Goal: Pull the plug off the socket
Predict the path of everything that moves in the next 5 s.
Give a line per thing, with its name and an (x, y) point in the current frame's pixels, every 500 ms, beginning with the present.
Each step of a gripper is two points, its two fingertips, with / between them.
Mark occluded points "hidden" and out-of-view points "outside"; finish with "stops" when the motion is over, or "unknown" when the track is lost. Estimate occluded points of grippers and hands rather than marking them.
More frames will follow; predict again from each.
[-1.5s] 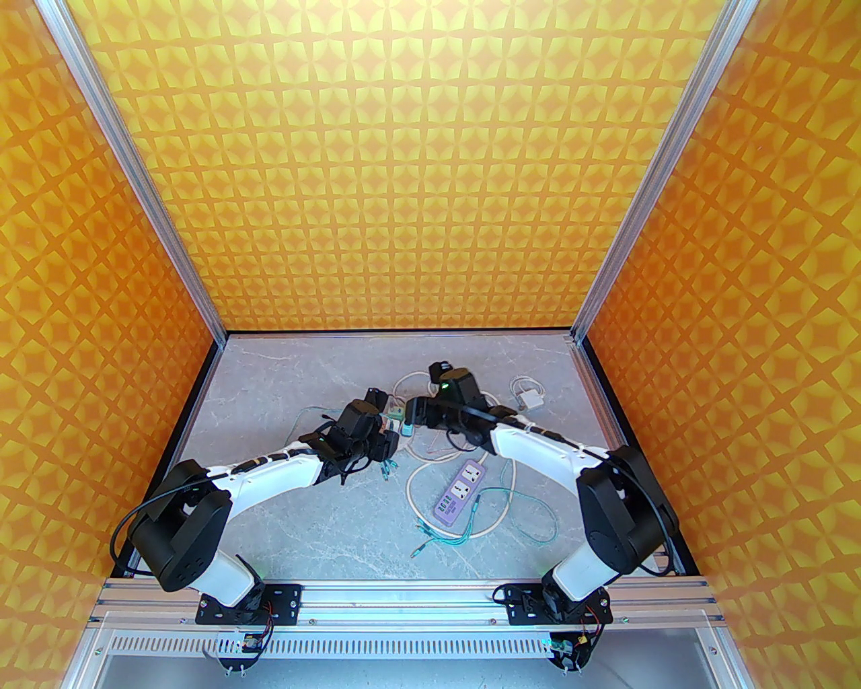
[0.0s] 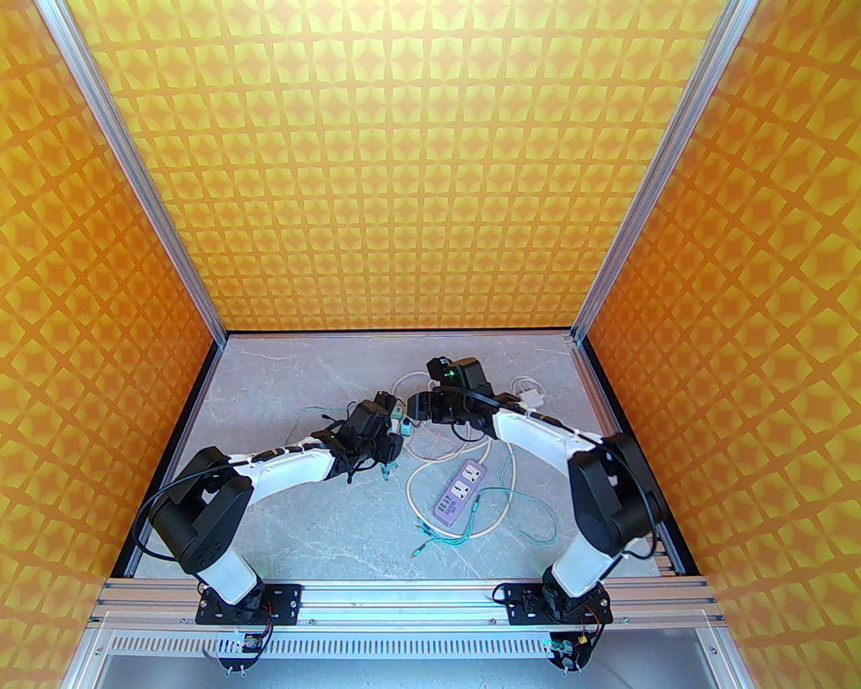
right gripper: (408, 413)/(410, 398) (408, 415)/(410, 400) (409, 417)/(410, 401) (408, 418)/(409, 402) (403, 413)/(404, 397) (398, 408)/(398, 393) (394, 408)/(394, 393) stops

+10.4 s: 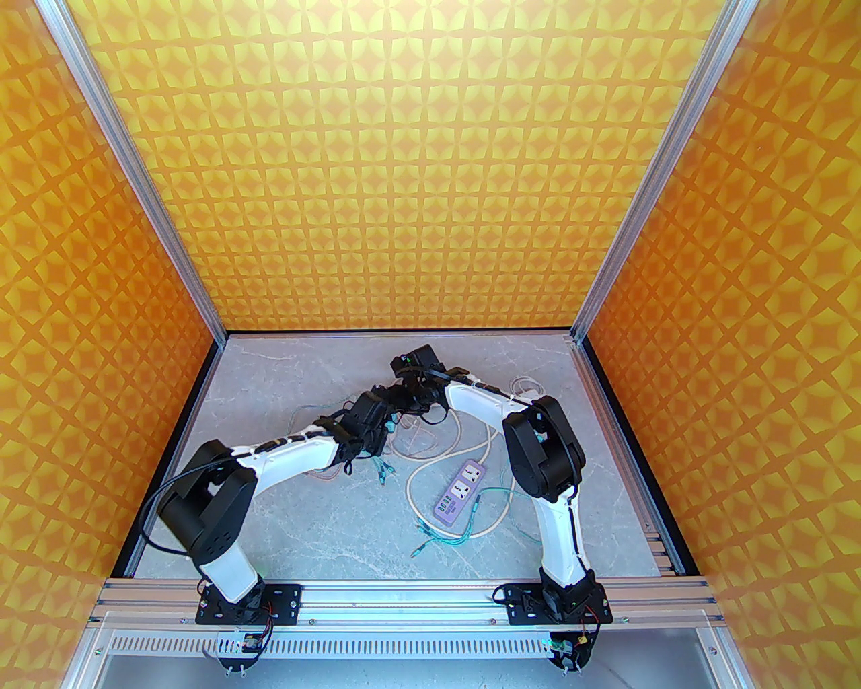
left gripper: (385, 432)/(371, 420) (383, 430)/(370, 419) (363, 427)/(350, 416) (325, 423)/(310, 415) (300, 421)/(282, 421) (309, 405)/(265, 431) (300, 393)/(261, 417) (339, 405)/(333, 391) (357, 423)/(351, 407) (362, 430)/(358, 416) (368, 431)/(363, 417)
right gripper: (379, 409)/(379, 394) (378, 410)/(378, 395) (377, 409)/(377, 395) (382, 399)/(382, 384) (390, 378)/(390, 362) (393, 380)/(393, 363) (397, 377)/(397, 361) (388, 400)/(388, 382) (374, 426)/(372, 409) stops

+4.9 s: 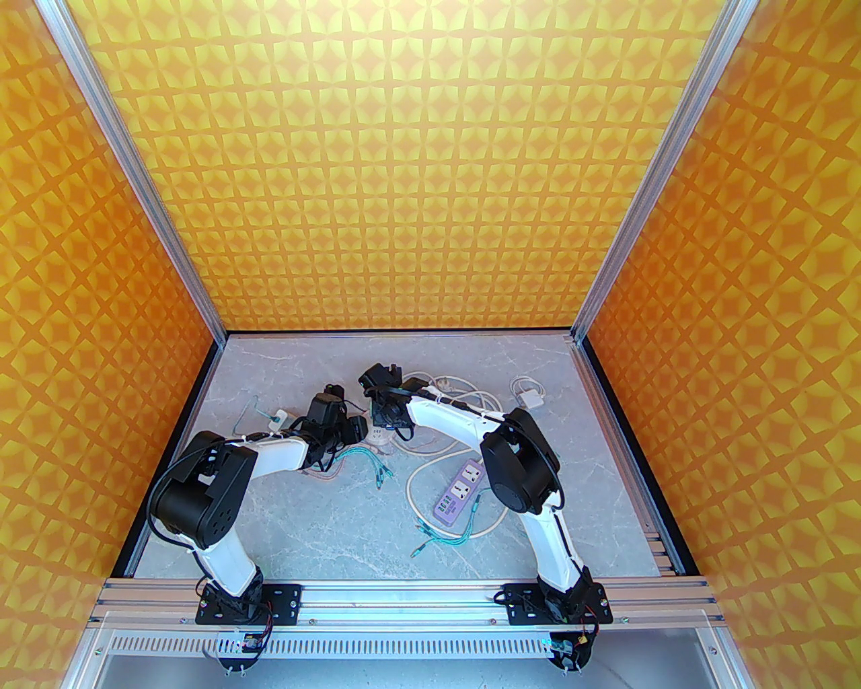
round pink socket: (378, 428) (382, 426) (385, 424) (385, 424) (386, 421) (387, 420) (389, 418) stops
teal charger plug: (390, 421) (392, 420) (393, 418) (393, 418) (394, 415) (395, 412) (398, 410) (401, 408) stops
left gripper: (366, 432)/(362, 418) (375, 427)/(369, 413) (382, 424)/(376, 408) (384, 427)/(377, 412) (386, 425)/(380, 410) (389, 422)/(382, 407) (392, 420)/(385, 406) stops
right gripper: (378, 424)/(374, 408) (383, 421)/(377, 405) (386, 418)/(380, 404) (386, 418)/(380, 403) (389, 415)/(383, 400) (391, 412)/(386, 398) (393, 411)/(388, 396) stops

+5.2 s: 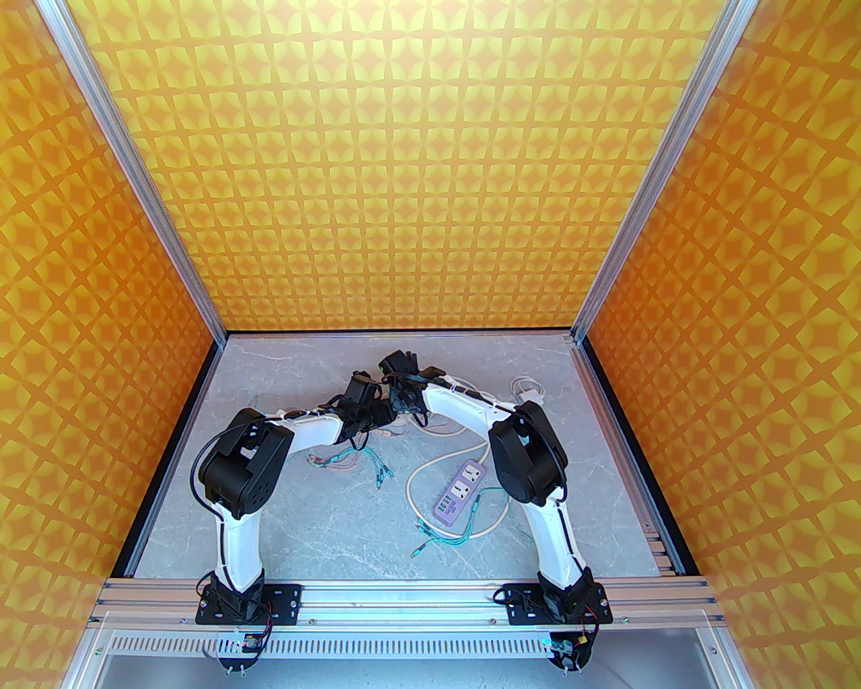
left gripper: (396, 417)/(387, 402) (387, 423)/(380, 408) (381, 425)/(374, 410) (380, 422)/(373, 406) (384, 417)/(376, 402) (387, 414)/(379, 399) (389, 412)/(381, 398) (389, 413)/(381, 399) (390, 419)/(382, 404) (378, 423)/(371, 408) (360, 423)/(353, 406)

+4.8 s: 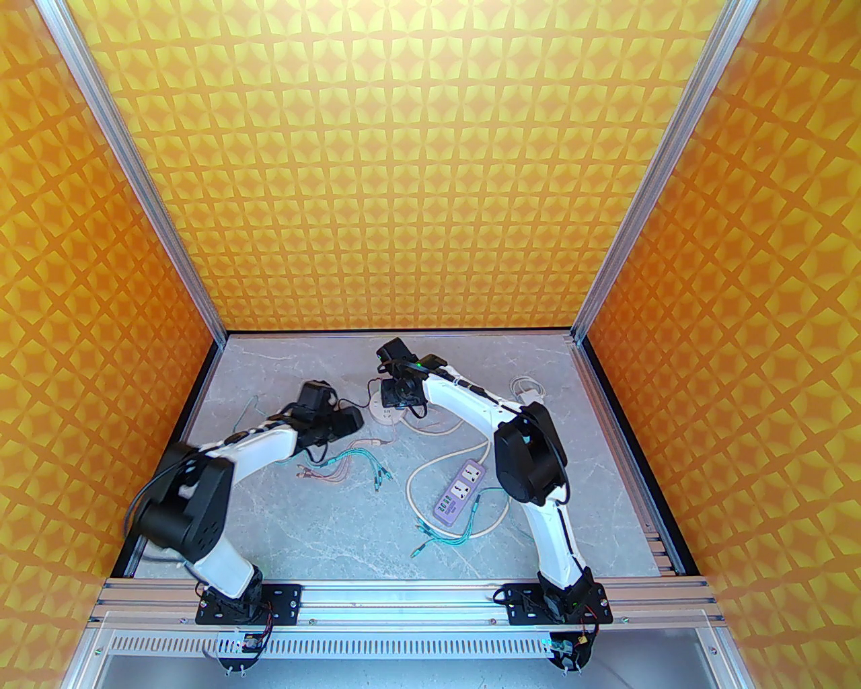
left gripper: (362, 424)/(355, 408) (357, 422)/(350, 403) (367, 421)/(360, 404) (381, 421)/(375, 405) (385, 419)/(380, 404) (387, 417)/(383, 402) (389, 415)/(383, 399) (389, 412)/(383, 396) (389, 409)/(384, 393) (387, 413)/(383, 396) (379, 421)/(374, 403)

